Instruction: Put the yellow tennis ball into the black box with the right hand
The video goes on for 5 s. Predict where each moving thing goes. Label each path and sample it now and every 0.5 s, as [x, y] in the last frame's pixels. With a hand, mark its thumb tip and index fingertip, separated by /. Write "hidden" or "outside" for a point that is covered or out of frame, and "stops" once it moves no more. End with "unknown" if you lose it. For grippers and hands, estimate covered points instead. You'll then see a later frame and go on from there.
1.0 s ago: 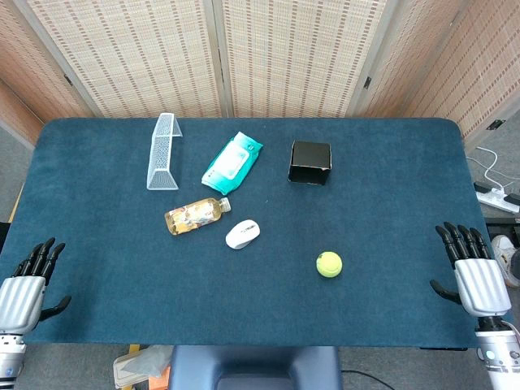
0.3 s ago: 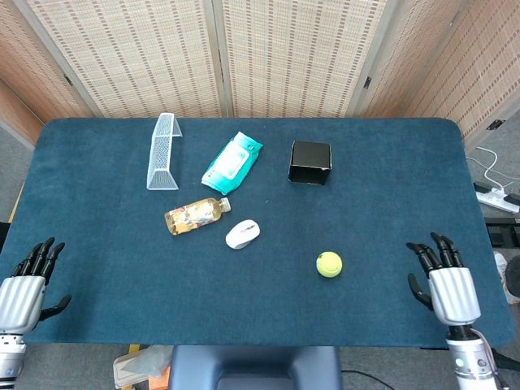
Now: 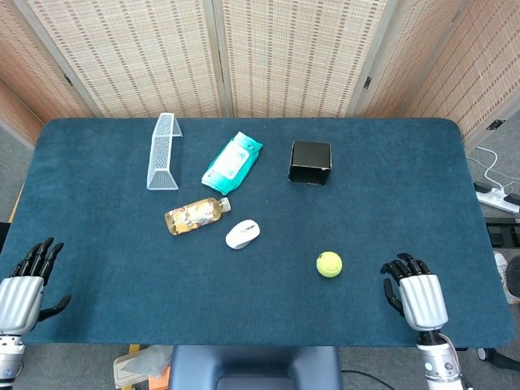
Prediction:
yellow tennis ball: [329, 264] [329, 264] [329, 264] [330, 262] [333, 250] [334, 234] [331, 219] [328, 206] [323, 196] [317, 191] [313, 185]
left robot hand: [69, 297]/[63, 243] [67, 296]/[61, 242] [56, 291]/[44, 238] [59, 292]/[47, 239] [59, 292]/[49, 240] [59, 292]/[49, 240] [60, 291]/[50, 239] [61, 289]/[50, 237] [60, 287]/[49, 235] [58, 287]/[47, 235] [56, 286]/[45, 235]
right robot hand: [386, 280]/[382, 271] [350, 280]/[346, 280] [334, 278]/[331, 281] [328, 273]/[326, 276] [329, 259]/[328, 263] [330, 242]/[330, 246] [329, 228]/[328, 232] [324, 217]/[324, 221] [316, 207]/[317, 210] [311, 202]/[312, 205] [307, 198]/[308, 201]

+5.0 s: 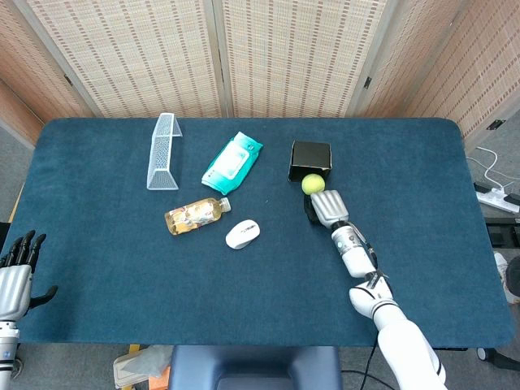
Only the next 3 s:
yellow tennis ball: [313, 184] [308, 177] [303, 166] stops
right robot hand: [307, 197]/[308, 201] [308, 197]/[304, 196] [309, 200]/[300, 190] [309, 199]/[299, 188] [311, 202]/[301, 188] [323, 215]/[314, 191] [336, 227]/[327, 196]

